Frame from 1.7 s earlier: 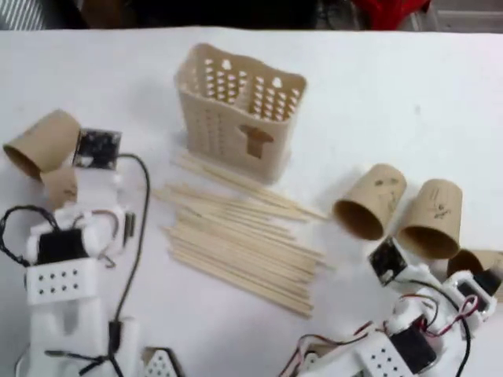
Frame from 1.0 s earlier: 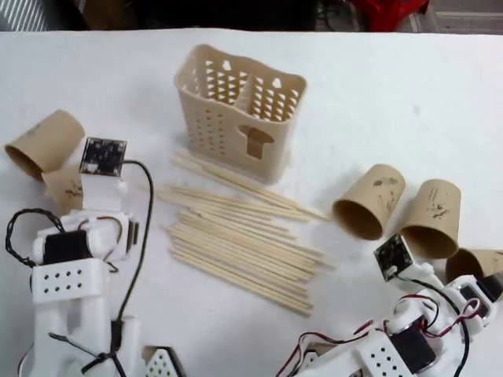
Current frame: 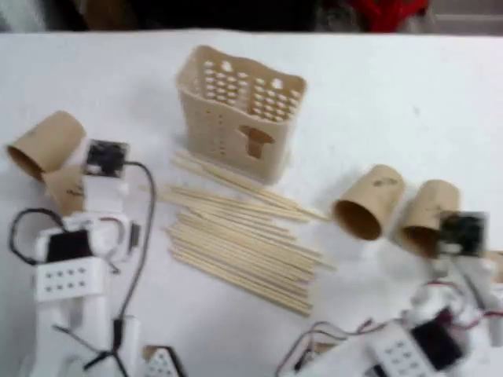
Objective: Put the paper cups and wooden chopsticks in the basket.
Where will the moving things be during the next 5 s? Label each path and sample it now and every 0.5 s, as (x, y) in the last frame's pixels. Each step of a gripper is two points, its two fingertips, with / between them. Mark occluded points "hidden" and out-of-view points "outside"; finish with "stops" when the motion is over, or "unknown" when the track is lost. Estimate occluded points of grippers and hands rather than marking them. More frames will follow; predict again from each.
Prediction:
brown paper cup: (483, 276) (483, 276) (483, 276) (482, 273) (477, 256) (491, 212) (343, 105) (277, 81) (268, 94) stops
brown paper cup: (431, 219) (431, 219) (431, 219) (430, 219) (422, 215) stops
left gripper: (94, 235)/(108, 235) (96, 235)/(110, 236) (97, 236)/(111, 236) (97, 236)/(111, 236) (97, 235)/(111, 236) (99, 231)/(113, 232) (101, 231)/(115, 232) (106, 231)/(121, 232) stops
right gripper: (460, 289)/(498, 308) (461, 276)/(501, 294) (460, 270)/(501, 289) (464, 256)/(501, 284) (477, 234)/(501, 272) (495, 197)/(501, 236) (364, 123)/(376, 103) (300, 102)/(313, 69) (294, 103)/(310, 68) (364, 150)/(398, 116) (411, 196)/(462, 167)

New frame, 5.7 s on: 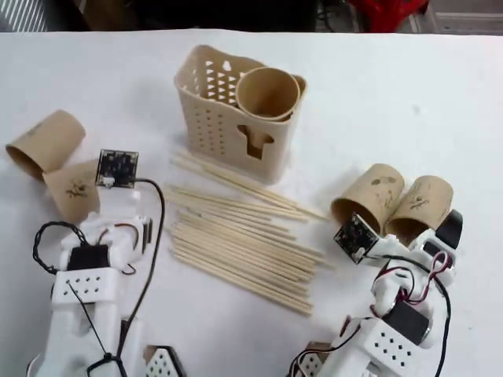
brown paper cup: (420, 214) (420, 214) (413, 209) (380, 183) (347, 157) (316, 131) (291, 109) (272, 90) (274, 84) (272, 86) (268, 93)
right gripper: (393, 237)/(456, 214) (396, 228)/(459, 209) (395, 215)/(455, 200) (375, 193)/(422, 173) (355, 171)/(388, 146) (333, 149)/(355, 118) (303, 126)/(321, 88) (277, 107)/(285, 62) (275, 101)/(266, 52) (290, 102)/(290, 57) (314, 129)/(330, 97)

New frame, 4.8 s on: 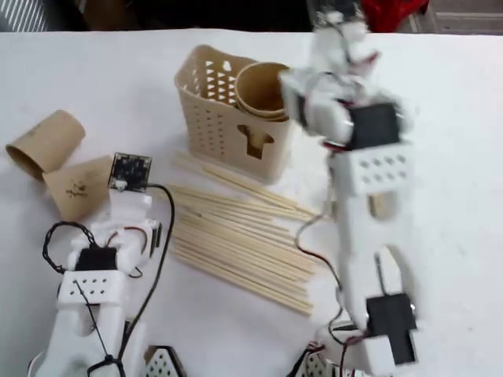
brown paper cup: (368, 201) (368, 201) (368, 201) (369, 200) (379, 198) (369, 177) (317, 130) (266, 83) (266, 85) stops
right gripper: (303, 106)/(311, 69) (332, 164)/(358, 139) (355, 210)/(399, 193) (356, 207)/(414, 183) (368, 201)/(420, 179) (367, 180)/(401, 166) (328, 143)/(353, 119) (289, 106)/(305, 72) (287, 107)/(306, 72) (285, 108)/(307, 72) (287, 114)/(313, 79)

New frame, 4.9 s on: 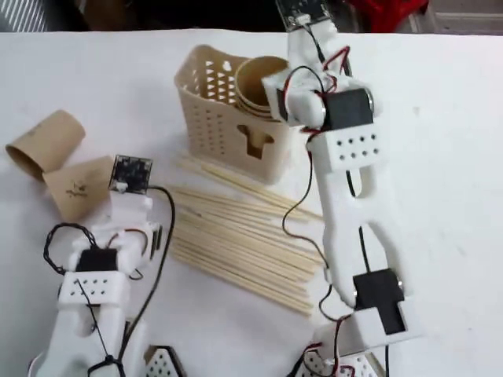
brown paper cup: (83, 188) (83, 188) (83, 188) (83, 188) (83, 188) (89, 180) (101, 164) (115, 147) (102, 141) (192, 81) (236, 60)
left gripper: (118, 237)/(132, 239) (95, 225)/(113, 224) (72, 213)/(94, 208) (48, 198)/(82, 190) (32, 200)/(81, 191) (49, 196)/(98, 191) (76, 174)/(131, 169) (98, 149)/(159, 141) (90, 143)/(132, 141) (166, 97)/(211, 108) (208, 75)/(253, 92)
right gripper: (283, 108)/(308, 72) (305, 134)/(332, 104) (328, 160)/(355, 136) (350, 198)/(377, 180) (356, 263)/(377, 252) (355, 283)/(373, 275) stops

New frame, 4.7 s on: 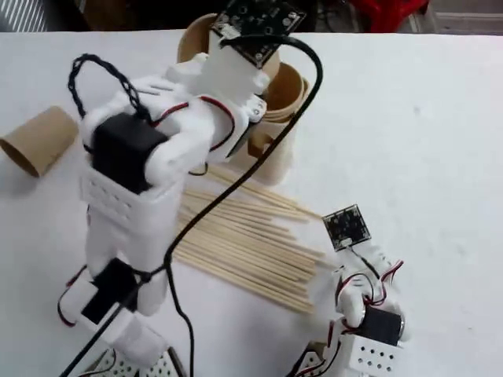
brown paper cup: (228, 57) (242, 62) (266, 79) (270, 87) stops
brown paper cup: (40, 141) (40, 141) (40, 141) (40, 141) (40, 141) (40, 141) (40, 141) (40, 137) (44, 128) (45, 125) (43, 122)
left gripper: (196, 79)/(242, 94) (216, 72)/(261, 91) (226, 75)/(281, 102) (240, 85)/(284, 112) (224, 82)/(272, 106) (0, 149)/(30, 135) (2, 161)/(45, 148) (7, 155)/(51, 146) (23, 141)/(72, 137) (28, 137)/(71, 129) (24, 129)/(66, 123)

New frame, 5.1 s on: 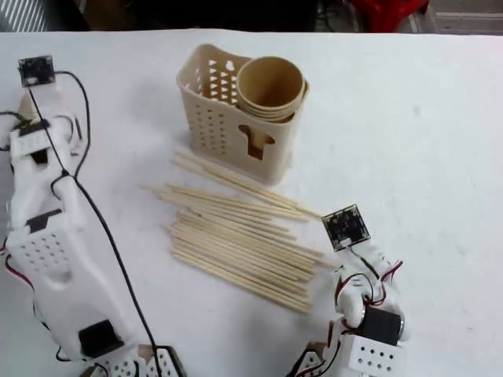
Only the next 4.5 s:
brown paper cup: (42, 121) (115, 105) (187, 88) (259, 72) (262, 70) (268, 71) (269, 82) (268, 85) (302, 82) (317, 93)
beige plastic basket: (242, 114) (242, 114) (242, 114) (242, 114) (242, 114) (242, 114) (242, 114) (240, 114) (273, 104) (289, 115)
left gripper: (24, 128)/(64, 122) (93, 110)/(135, 115) (162, 92)/(206, 108) (232, 75)/(277, 101) (236, 63)/(288, 91) (244, 65)/(292, 92) (248, 85)/(284, 108) (251, 94)/(283, 116) (283, 96)/(311, 118) (300, 105)/(329, 128)

